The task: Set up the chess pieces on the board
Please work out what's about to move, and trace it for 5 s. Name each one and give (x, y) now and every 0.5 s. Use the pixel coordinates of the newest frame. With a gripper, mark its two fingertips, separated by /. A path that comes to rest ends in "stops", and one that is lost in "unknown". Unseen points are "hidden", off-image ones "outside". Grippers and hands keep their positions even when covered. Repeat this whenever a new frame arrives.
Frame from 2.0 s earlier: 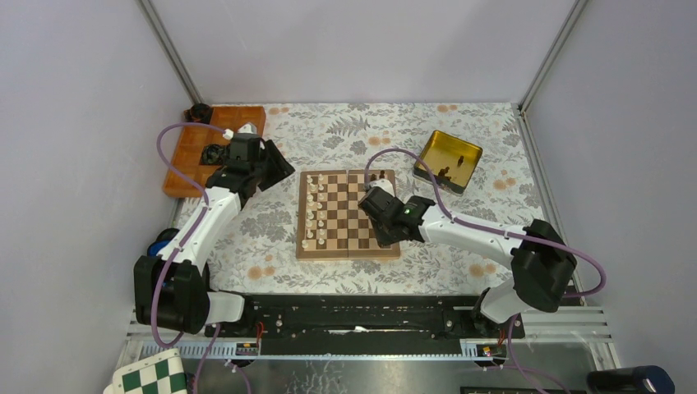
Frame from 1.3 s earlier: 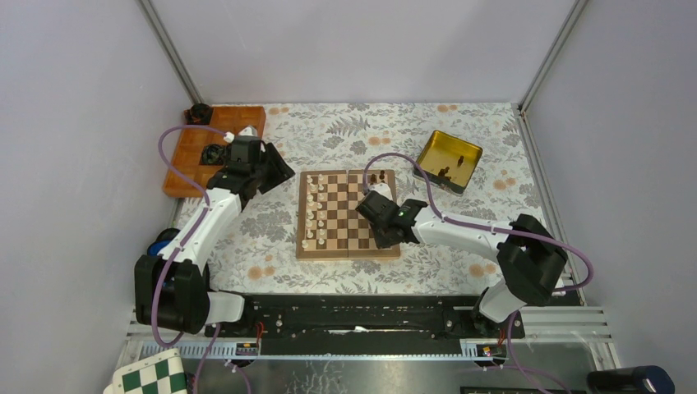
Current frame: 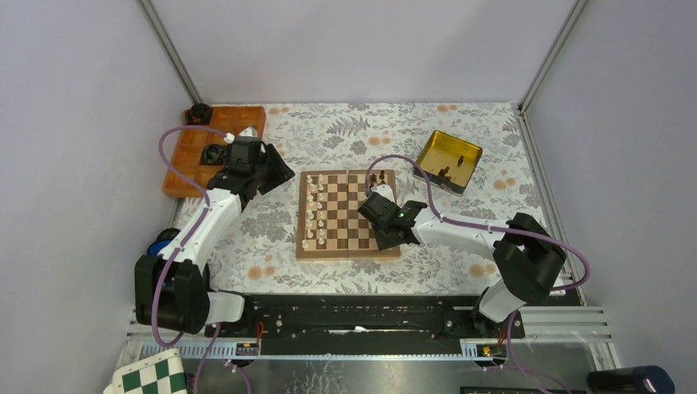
robot's right gripper: (382, 242)/(388, 241) (379, 239)/(389, 235) (387, 194)/(400, 192) (427, 147)/(439, 150) (439, 153)/(448, 157) (445, 159)/(454, 163) (445, 162)/(453, 165) (445, 165)/(451, 168) (449, 166)/(451, 167) (450, 157)/(452, 158) (453, 150)/(455, 150)

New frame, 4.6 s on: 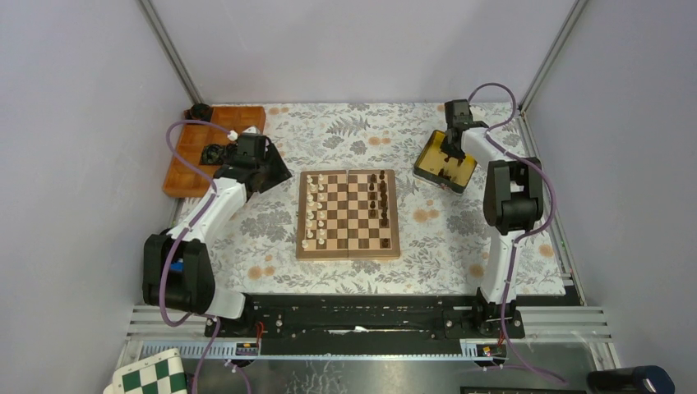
dark chess pawn: (446, 159) hidden hidden hidden hidden hidden hidden hidden (356, 236) stops
robot's left gripper: (274, 181)/(288, 173) (273, 177)/(288, 169) (272, 178)/(285, 169) (270, 183)/(284, 173) (273, 188)/(287, 179) (270, 196)/(284, 187) (270, 202)/(283, 193) (270, 201)/(284, 192) (273, 179)/(287, 170) (320, 192)/(336, 189) (347, 210)/(360, 211)
robot's right gripper: (451, 153)/(453, 154) (448, 145)/(450, 146) (391, 150)/(394, 150) (360, 202)/(361, 201) (354, 212)/(356, 211) (348, 224)/(350, 223) (350, 228)/(352, 226) (343, 227)/(355, 219) (333, 189)/(347, 182) (437, 136)/(449, 140) (449, 146)/(459, 151)

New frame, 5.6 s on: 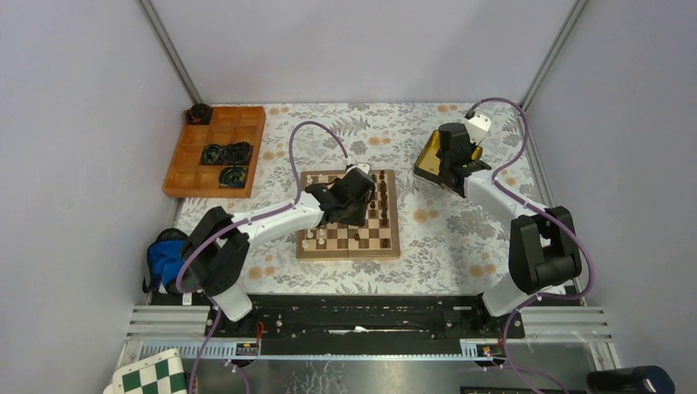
robot's left gripper: (354, 220)/(361, 221) (353, 227)/(362, 229) (353, 230)/(361, 231) (353, 232)/(361, 234) (351, 236)/(359, 237) (354, 237)/(356, 237) (362, 226)/(365, 227) (370, 225)/(372, 225) (372, 222)/(374, 222) (369, 222)/(372, 223) (366, 222)/(373, 224)

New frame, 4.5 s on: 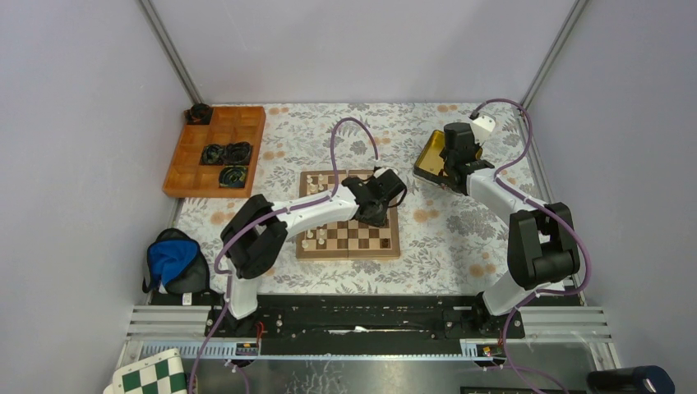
robot's left gripper: (369, 222)/(372, 223) (366, 222)/(373, 224) (363, 211)/(377, 214) (355, 197)/(376, 200) (344, 196)/(366, 198) (341, 200)/(363, 202) (338, 202)/(360, 204) (335, 204)/(357, 206) (332, 205)/(355, 206) (329, 206)/(352, 205) (321, 207)/(344, 205)
robot's right gripper: (453, 148)/(461, 152) (453, 148)/(461, 152) (457, 146)/(468, 153) (457, 145)/(470, 153) (458, 153)/(469, 160) (461, 156)/(467, 160) (462, 156)/(467, 158) (464, 156)/(466, 157) (457, 151)/(459, 152) (425, 167)/(428, 167) (394, 208)/(397, 208)

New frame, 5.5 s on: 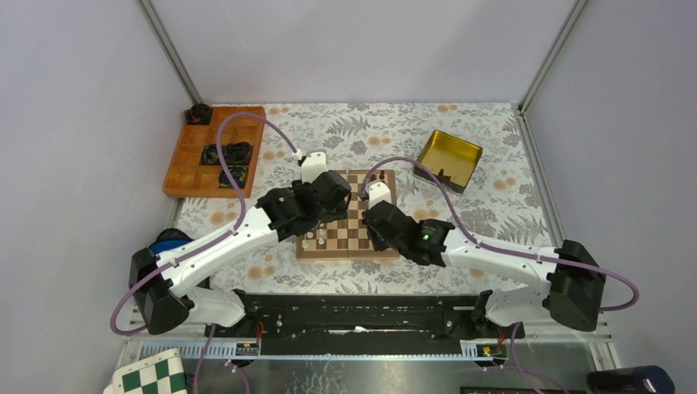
robot's right gripper: (369, 233)/(371, 232) (372, 231)/(374, 230) (375, 232)/(377, 231) (372, 232)/(374, 232) (372, 231)/(374, 231) (369, 232)/(378, 229) (365, 224)/(374, 221) (409, 158)/(419, 159) (437, 155)/(446, 157) (438, 163)/(446, 166) (440, 166)/(444, 168)

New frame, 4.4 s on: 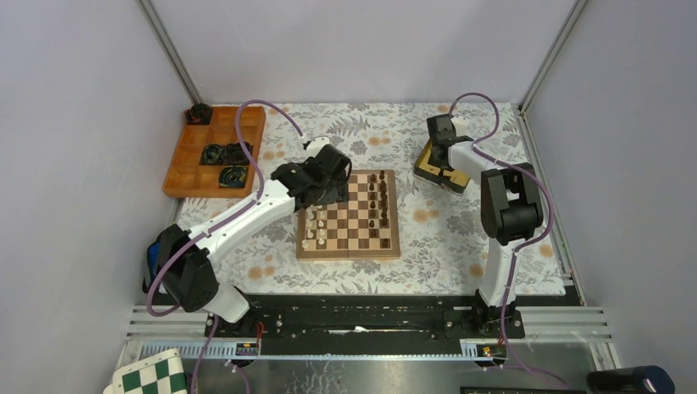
robot's right gripper: (439, 163)/(447, 165) (438, 166)/(445, 168) (443, 166)/(443, 166) (440, 160)/(447, 162) (439, 161)/(449, 164) (437, 165)/(446, 168) (437, 170)/(443, 172) (440, 170)/(441, 171) (441, 159)/(442, 160) (443, 150)/(445, 150) (405, 178)/(407, 178)

